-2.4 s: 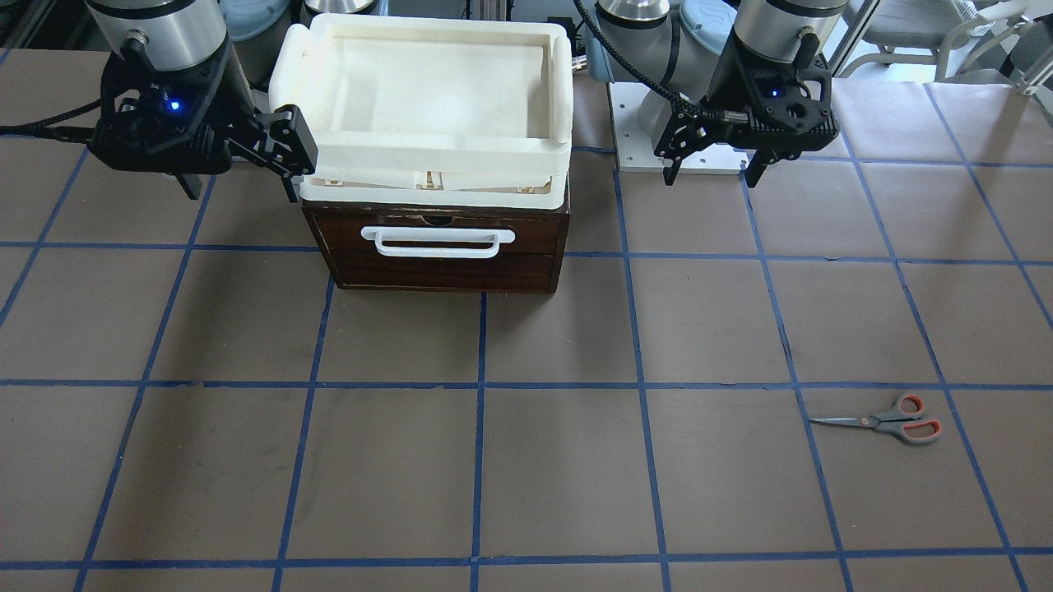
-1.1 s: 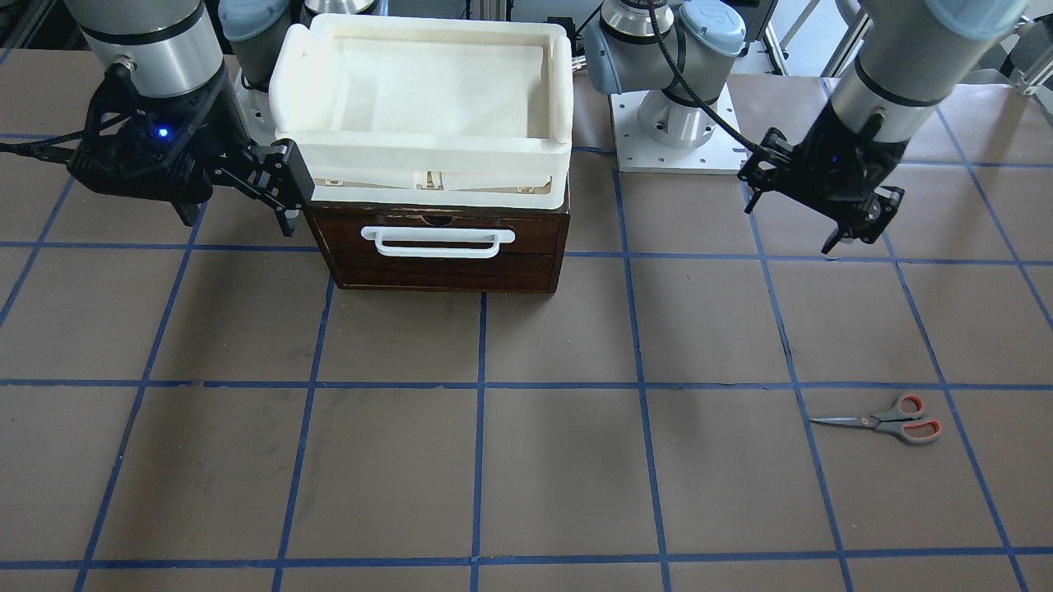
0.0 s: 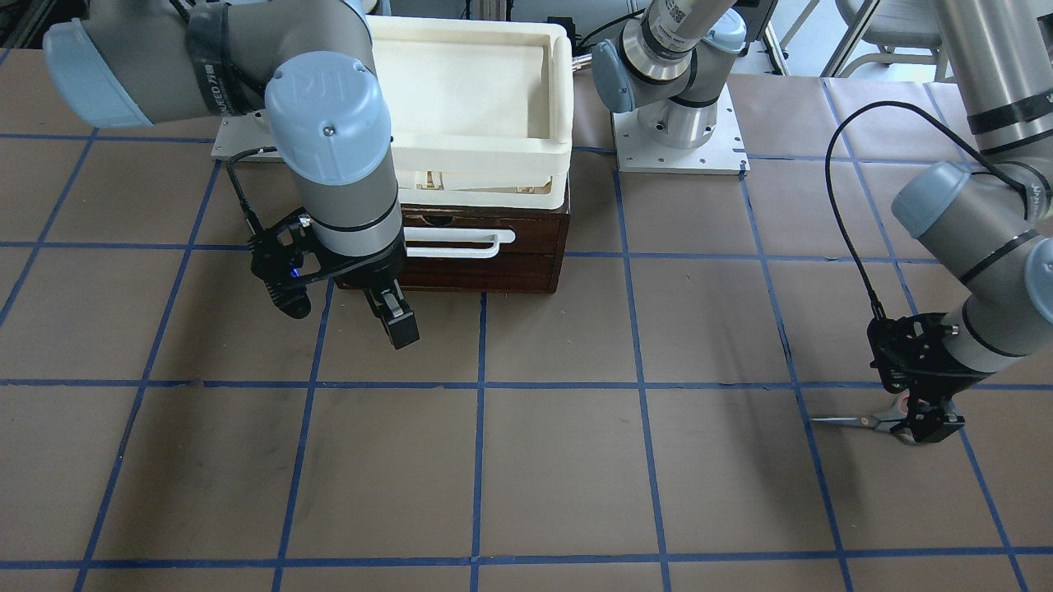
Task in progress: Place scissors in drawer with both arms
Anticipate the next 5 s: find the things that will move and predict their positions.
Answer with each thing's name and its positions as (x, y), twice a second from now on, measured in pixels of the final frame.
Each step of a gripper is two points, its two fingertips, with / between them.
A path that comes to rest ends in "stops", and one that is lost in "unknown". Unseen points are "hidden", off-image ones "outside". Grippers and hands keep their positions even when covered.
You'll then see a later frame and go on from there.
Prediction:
robot's left gripper: (894, 427)/(874, 368) (898, 444)/(874, 385) (896, 453)/(880, 396) (891, 452)/(880, 396) (895, 451)/(878, 395) (884, 449)/(871, 396) (882, 449)/(873, 404) (883, 443)/(878, 420) (887, 444)/(881, 421) (894, 446)/(888, 423) (894, 450)/(889, 427)
robot's right gripper: (396, 332)/(366, 271) (432, 329)/(418, 266) (440, 322)/(432, 258) (438, 315)/(433, 252) (434, 311)/(434, 248) (433, 311)/(435, 248) (430, 305)/(433, 242) (428, 299)/(432, 236) (427, 300)/(431, 238) (429, 304)/(432, 243) (431, 307)/(434, 246)

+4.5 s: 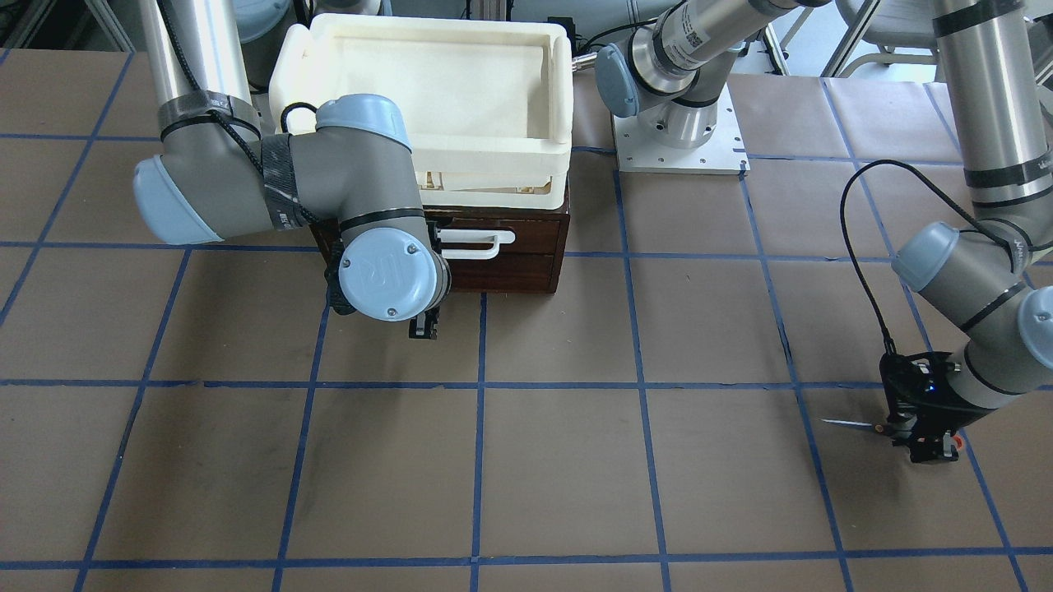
scissors with orange-grey handles: (903, 429) (902, 434) (886, 429) (859, 419) (833, 408) (807, 392) (781, 377) (755, 362) (742, 356) (730, 350) (723, 346)
wooden drawer with white handle: (439, 191) (441, 194) (441, 200) (442, 207) (443, 215) (442, 225) (441, 235) (441, 245) (438, 255) (436, 265) (433, 275)
robot's left gripper: (893, 446)/(888, 423) (894, 450)/(889, 426) (888, 454)/(883, 430) (853, 447)/(851, 423) (825, 424)/(822, 399) (778, 396)/(776, 371) (750, 382)/(748, 357) (744, 377)/(742, 352) (732, 371)/(730, 346) (715, 363)/(714, 338) (712, 359)/(711, 334)
robot's right gripper: (428, 303)/(432, 242) (431, 306)/(434, 246) (434, 321)/(436, 260) (435, 330)/(435, 269) (437, 339)/(434, 276) (440, 354)/(435, 292) (439, 363)/(433, 300) (439, 379)/(433, 315) (440, 393)/(432, 328) (439, 404)/(430, 339) (434, 419)/(425, 354)

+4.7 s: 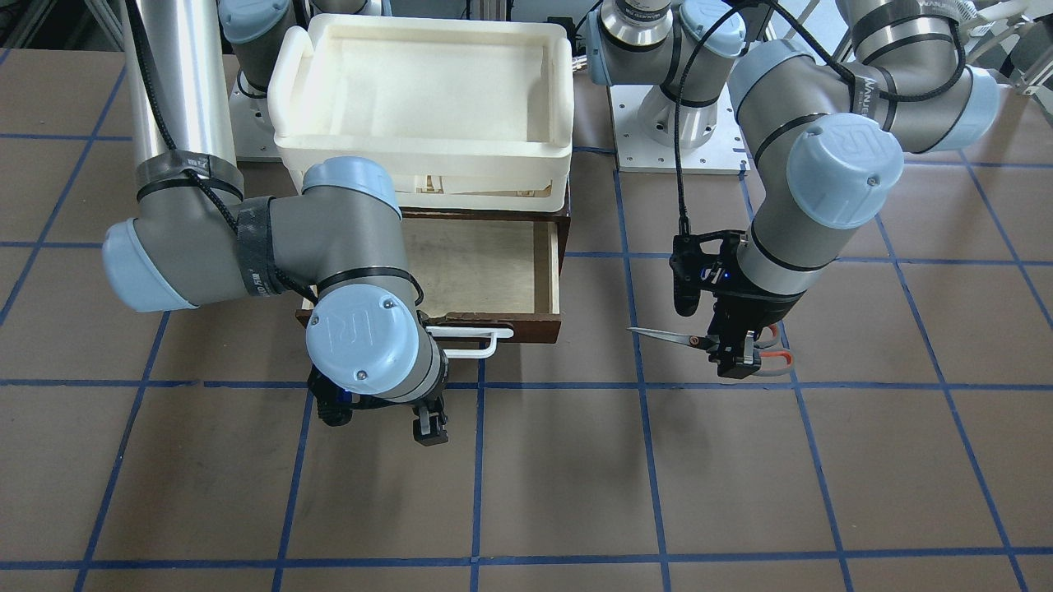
scissors with orange-grey handles: (724, 347) (723, 345) (722, 344) (722, 344) (720, 336) (695, 319) (602, 273) (526, 245) (485, 254) (469, 263) (459, 271)
robot's left gripper: (713, 362)/(712, 336) (712, 359)/(711, 333) (711, 358)/(710, 333) (711, 358)/(710, 333) (711, 357)/(710, 332) (697, 335)/(695, 310) (600, 289)/(598, 265) (510, 257)/(509, 234) (478, 271)/(478, 247) (458, 278)/(458, 254) (452, 288)/(452, 265)
robot's right gripper: (435, 411)/(426, 345) (434, 425)/(425, 359) (427, 431)/(418, 365) (423, 431)/(415, 364) (419, 414)/(408, 343) (377, 394)/(338, 331) (300, 347)/(231, 303) (224, 309)/(133, 286) (157, 286)/(60, 263) (173, 268)/(79, 248) (196, 259)/(105, 244)

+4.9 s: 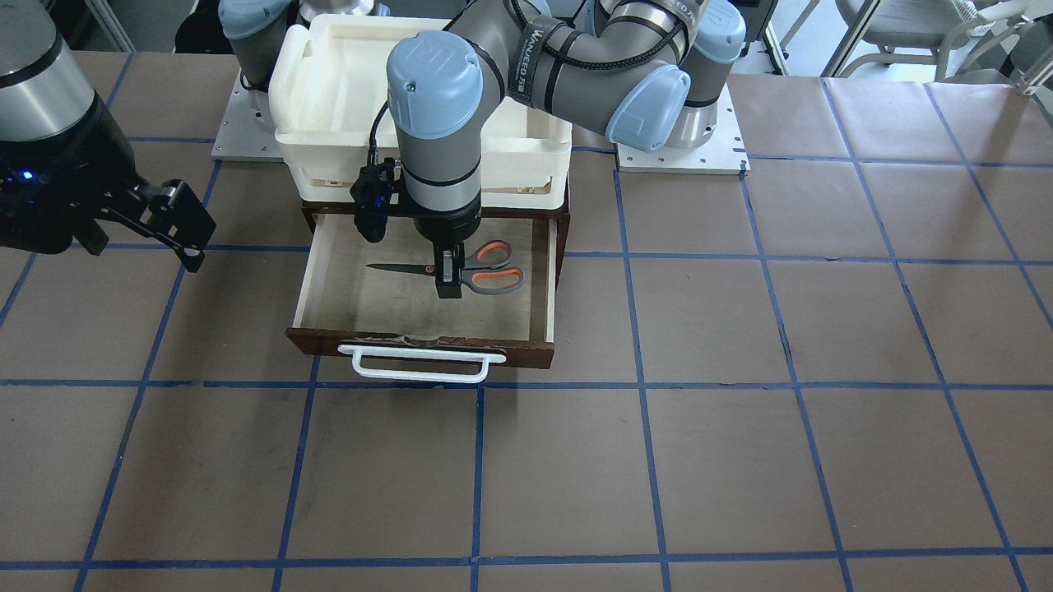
scissors with orange-grey handles: (459, 270) (460, 276) (460, 283) (460, 287) (455, 285) stops
robot's left gripper: (452, 286)/(452, 263) (451, 293)/(452, 270) (451, 301)/(452, 278) (453, 303)/(453, 280) (451, 303)/(452, 280) (439, 300)/(440, 277) (437, 301)/(439, 275) (436, 302)/(437, 273) (433, 303)/(430, 272) (511, 284)/(494, 248) (657, 291)/(603, 235)
robot's right gripper: (194, 262)/(103, 245) (209, 243)/(116, 238) (228, 237)/(138, 235) (243, 236)/(154, 230) (264, 233)/(178, 224) (267, 232)/(182, 222) (259, 232)/(173, 221) (255, 231)/(168, 220) stops

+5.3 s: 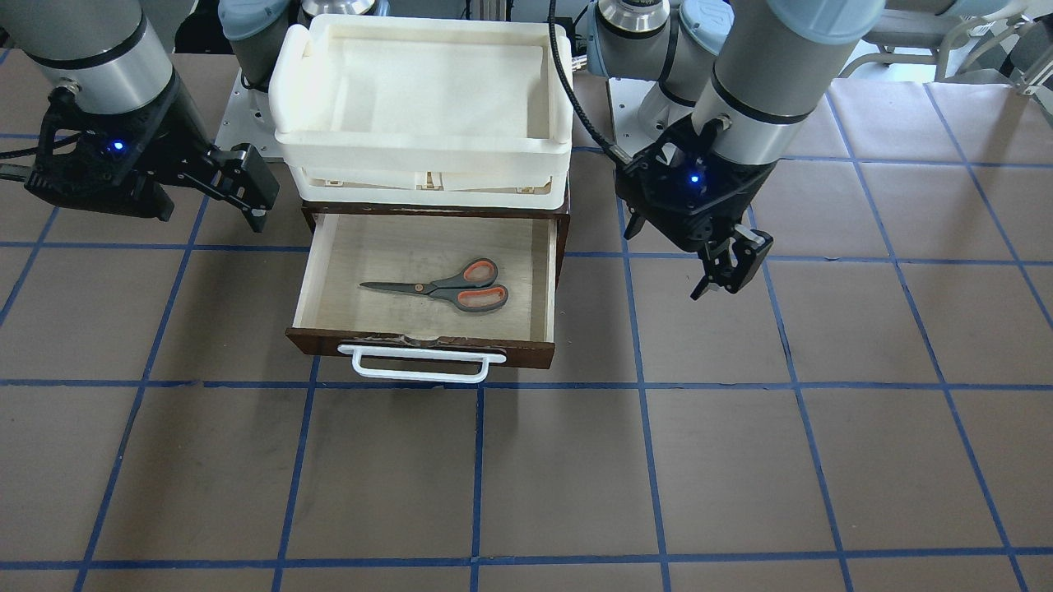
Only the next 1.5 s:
robot's left gripper: (715, 288)/(649, 239) (771, 234)/(687, 211) (754, 184)/(673, 174) (751, 172)/(671, 167)

